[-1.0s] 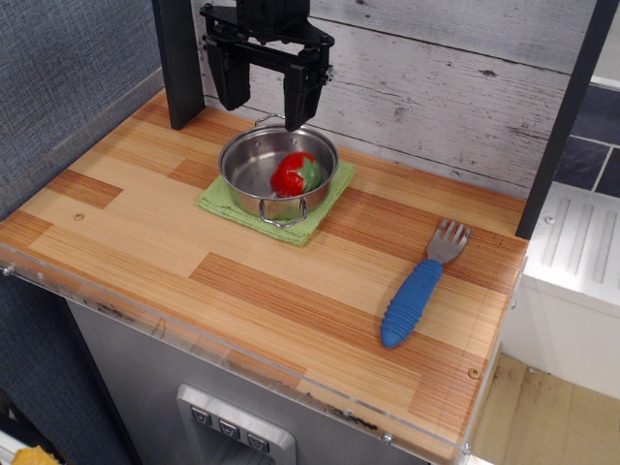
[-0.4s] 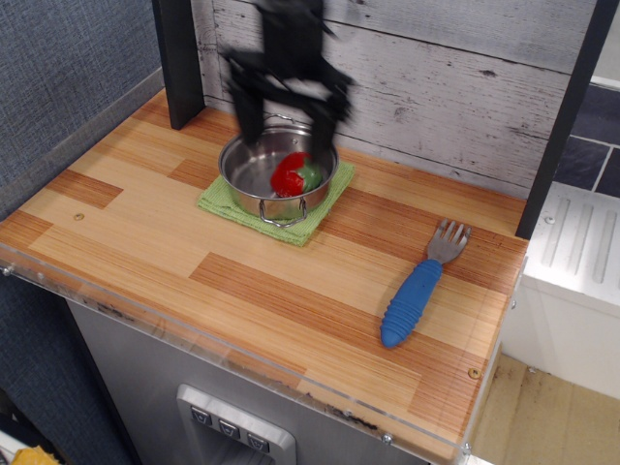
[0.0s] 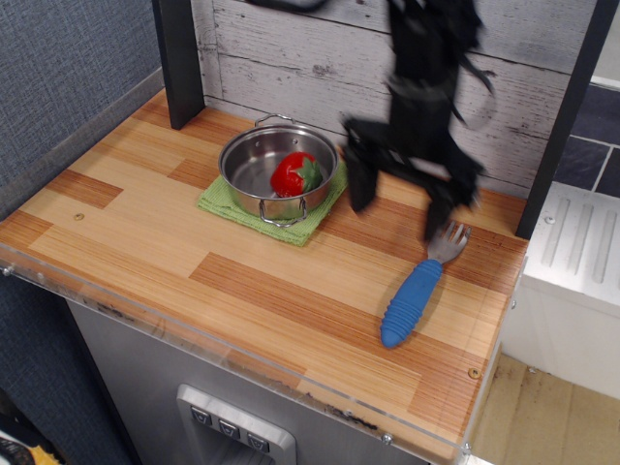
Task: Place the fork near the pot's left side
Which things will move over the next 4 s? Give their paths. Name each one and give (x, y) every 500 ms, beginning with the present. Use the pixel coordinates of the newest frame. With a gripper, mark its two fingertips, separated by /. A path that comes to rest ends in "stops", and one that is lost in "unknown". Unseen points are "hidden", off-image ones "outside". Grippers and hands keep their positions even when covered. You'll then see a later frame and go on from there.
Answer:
fork with blue handle: (423, 283) (423, 283) (437, 285) (352, 246) (209, 181) (93, 171) (96, 182) (118, 189) (140, 197)
black robot gripper: (359, 210)/(430, 240) (380, 268)/(445, 300) (414, 289)/(448, 311) (333, 248)/(364, 268) (198, 180)/(226, 198) (77, 174)/(103, 186) (78, 186)/(104, 199) (125, 156)/(168, 174) (171, 126)/(232, 149)

